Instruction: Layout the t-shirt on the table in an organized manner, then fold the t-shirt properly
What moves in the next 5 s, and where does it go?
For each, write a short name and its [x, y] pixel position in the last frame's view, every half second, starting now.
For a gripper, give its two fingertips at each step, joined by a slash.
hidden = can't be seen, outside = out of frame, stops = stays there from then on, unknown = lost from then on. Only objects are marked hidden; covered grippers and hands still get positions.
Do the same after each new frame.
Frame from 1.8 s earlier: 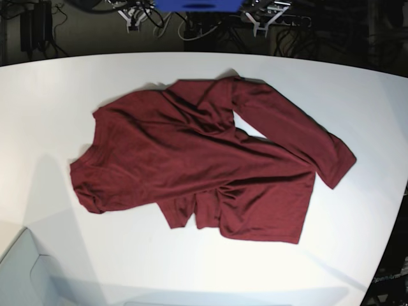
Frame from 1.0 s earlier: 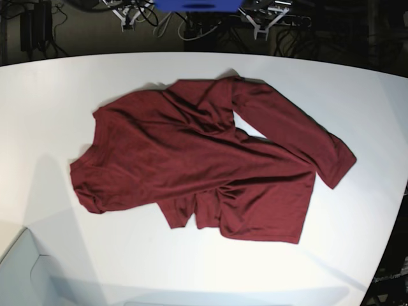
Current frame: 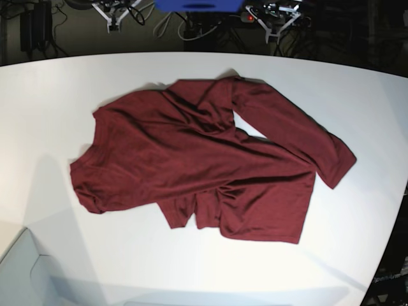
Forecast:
dark red long-sleeve t-shirt: [208, 157] [208, 157] [208, 157] [208, 157] [208, 157] [208, 157] [203, 155] [194, 151] [195, 151] [195, 147] [201, 142]
robot's left gripper: [266, 19]/[266, 19] [277, 19]/[277, 19] [277, 53]/[277, 53] [280, 95]/[280, 95] [311, 120]/[292, 118] [325, 146]/[305, 146] [344, 183]/[325, 185] [329, 207]/[312, 210] [288, 210]/[272, 211] [323, 193]/[308, 194] [367, 161]/[353, 166]
robot's right gripper: [123, 7]/[122, 7] [108, 7]/[107, 7] [72, 48]/[71, 49] [80, 95]/[79, 95] [100, 117]/[81, 117] [113, 117]/[94, 117] [96, 125]/[79, 123] [71, 115]/[55, 113] [71, 115]/[55, 113] [71, 118]/[54, 116] [72, 120]/[55, 118]

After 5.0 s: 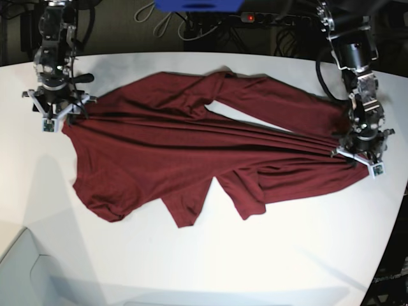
dark red long-sleeve t-shirt: [201, 142] [201, 142] [203, 142] [204, 142] [204, 142] [213, 143] [219, 142] [217, 140] [215, 139] stops
robot's left gripper: [367, 161]/[353, 166] [369, 202]/[354, 208] [268, 227]/[251, 227] [300, 200]/[284, 201] [303, 185]/[302, 185] [329, 177]/[328, 177] [358, 166]/[357, 166] [337, 225]/[336, 226] [346, 219]/[346, 219] [365, 210]/[364, 210] [346, 215]/[345, 215]
robot's right gripper: [72, 120]/[55, 118] [73, 121]/[55, 119] [73, 134]/[55, 132] [92, 136]/[73, 137] [89, 169]/[87, 169] [96, 183]/[94, 182] [88, 172]/[86, 172] [86, 173]/[85, 173] [87, 164]/[85, 164] [92, 162]/[90, 162] [92, 156]/[91, 156]

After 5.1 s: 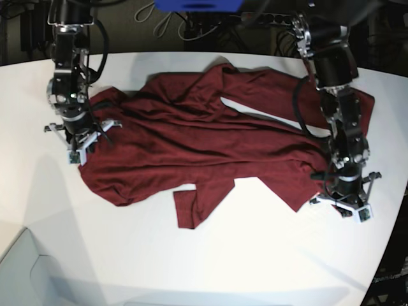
dark red long-sleeve t-shirt: [217, 136] [217, 136] [217, 136] [218, 136] [227, 135] [244, 133] [245, 133] [246, 133] [246, 133] stops
robot's left gripper: [343, 216]/[342, 216] [362, 197]/[345, 203] [363, 158]/[349, 164] [353, 160]/[352, 160] outside outside outside/[399, 122] [391, 195]/[376, 203] [318, 206]/[307, 209] [314, 201]/[305, 204] [334, 203]/[325, 206]
robot's right gripper: [92, 153]/[91, 153] [93, 148]/[92, 148] [93, 148]/[92, 148] [93, 149]/[92, 149] [94, 150]/[92, 150] [98, 150]/[97, 150] [99, 148]/[98, 148] [99, 147]/[97, 147] [98, 149]/[96, 149] [98, 150]/[97, 150] [99, 163]/[97, 163]

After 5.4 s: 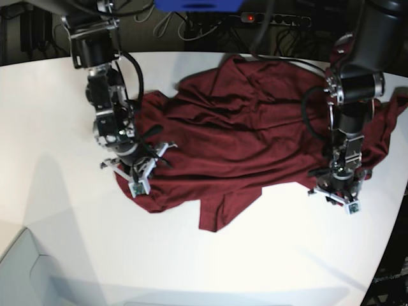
dark red long-sleeve t-shirt: [252, 133] [226, 138] [219, 136] [219, 135] [220, 135] [216, 127] [216, 123] [216, 123] [217, 123] [221, 124] [221, 126]
robot's left gripper: [340, 200]/[331, 203] [353, 197]/[344, 200] [351, 224]/[342, 228] [339, 226]/[329, 229] [328, 176]/[319, 179] [344, 173]/[335, 176] [329, 223]/[319, 226] [224, 224]/[214, 224] [226, 212]/[219, 211] [275, 236]/[274, 236] [296, 255]/[295, 256]
robot's right gripper: [150, 176]/[148, 177] [99, 168]/[97, 168] [93, 149]/[92, 149] [96, 155]/[94, 156] [130, 159]/[129, 160] [127, 130]/[126, 131] [123, 136]/[121, 136] [122, 143]/[121, 143] stops

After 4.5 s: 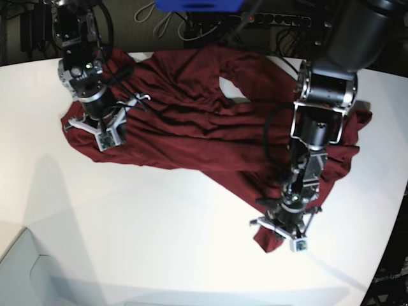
dark red long-sleeve t-shirt: [221, 124] [221, 126] [221, 128] [221, 129] [218, 132] [216, 135] stops
robot's left gripper: [275, 236]/[274, 236] [296, 255]/[295, 256] [319, 223]/[312, 225] [339, 212]/[322, 219] [324, 170]/[308, 176] [333, 168]/[317, 174] [330, 187]/[312, 192] [332, 206]/[315, 213] [303, 211]/[287, 216] [306, 206]/[289, 211] [309, 205]/[292, 212]
robot's right gripper: [123, 144]/[122, 144] [123, 144]/[122, 144] [126, 145]/[124, 145] [125, 162]/[124, 163] [132, 180]/[131, 181] [102, 196]/[101, 196] [88, 214]/[86, 214] [100, 187]/[99, 187] [102, 175]/[100, 175] stops

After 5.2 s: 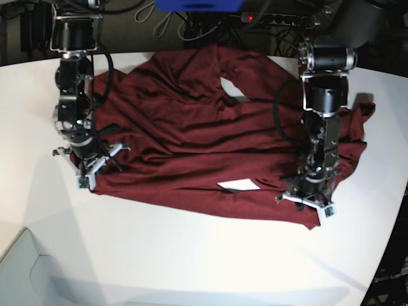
robot's left gripper: [305, 208]/[297, 211] [302, 214]/[301, 214] [307, 210]/[294, 216] [306, 210]/[295, 216] [306, 210]/[295, 216] [304, 206]/[293, 213] [299, 209]/[299, 210] [303, 233]/[302, 233] [295, 251]/[294, 251] [288, 270]/[288, 271] [285, 268]/[272, 274]
robot's right gripper: [101, 175]/[100, 175] [101, 175]/[100, 175] [102, 174]/[100, 174] [102, 171]/[100, 171] [102, 168]/[101, 168] [102, 168]/[101, 168] [102, 168]/[101, 168] [102, 168]/[101, 168] [102, 165]/[100, 165] [102, 162]/[101, 162] [102, 159]/[101, 159]

